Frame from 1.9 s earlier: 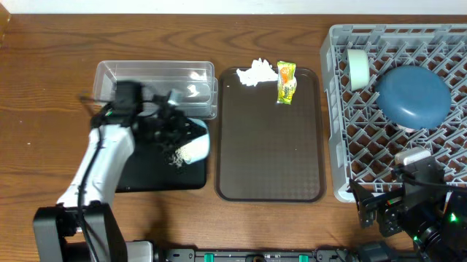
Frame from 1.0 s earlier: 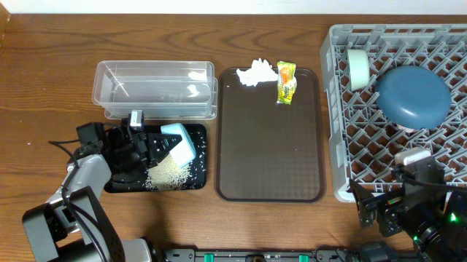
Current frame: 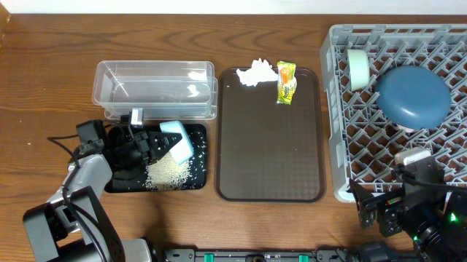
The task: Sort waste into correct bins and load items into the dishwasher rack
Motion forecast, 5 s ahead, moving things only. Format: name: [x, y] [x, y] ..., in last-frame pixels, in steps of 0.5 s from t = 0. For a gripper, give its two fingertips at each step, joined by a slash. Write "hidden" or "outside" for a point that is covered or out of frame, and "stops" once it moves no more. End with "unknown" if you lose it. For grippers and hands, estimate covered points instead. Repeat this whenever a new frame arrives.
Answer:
light blue bowl: [177, 142] [226, 123] [319, 96] [374, 105] [377, 108] [377, 108] [375, 107] [387, 113] [369, 118] [365, 120] [365, 121]
robot's left gripper: [181, 136]/[181, 135] [232, 108]/[233, 108] [331, 90]/[331, 90] [386, 104]/[386, 103] [391, 100]/[391, 100] [390, 100]/[391, 100] [383, 95]/[384, 95] [394, 102]/[394, 102] [373, 98]/[383, 89] [343, 110]/[361, 96] [276, 89]/[304, 90]

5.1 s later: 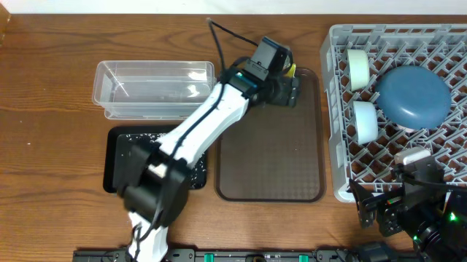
yellow snack wrapper: [286, 82] [286, 83] [285, 86] [247, 87] [209, 88] [171, 90] [171, 90] [171, 90] hidden hidden [170, 87]
crumpled white napkin: hidden [257, 74] [257, 74] [258, 74] [259, 74] [260, 74] [257, 74] [255, 74] hidden hidden [178, 92]
robot's left gripper: [270, 88]/[296, 92] [274, 94]/[290, 98] [271, 105]/[272, 105] [189, 74]/[190, 74] [187, 74]/[203, 68] [242, 58]/[265, 67] [251, 82]/[252, 82] [218, 66]/[219, 67] [167, 90]/[198, 89] [160, 107]/[204, 108] [130, 100]/[175, 96]

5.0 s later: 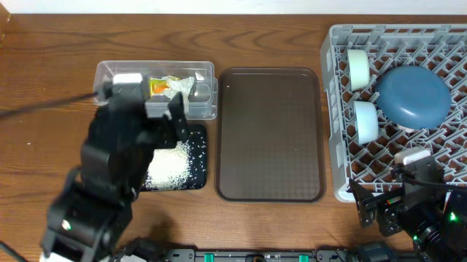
robot's left gripper: [130, 100]/[175, 96] [114, 152]/[151, 143] [113, 157]/[149, 147] stops
robot's right gripper: [351, 181]/[399, 165] [351, 181]/[399, 165] [352, 181]/[400, 165] [349, 139]/[399, 123] [333, 151]/[376, 138] [327, 153]/[368, 142] stops

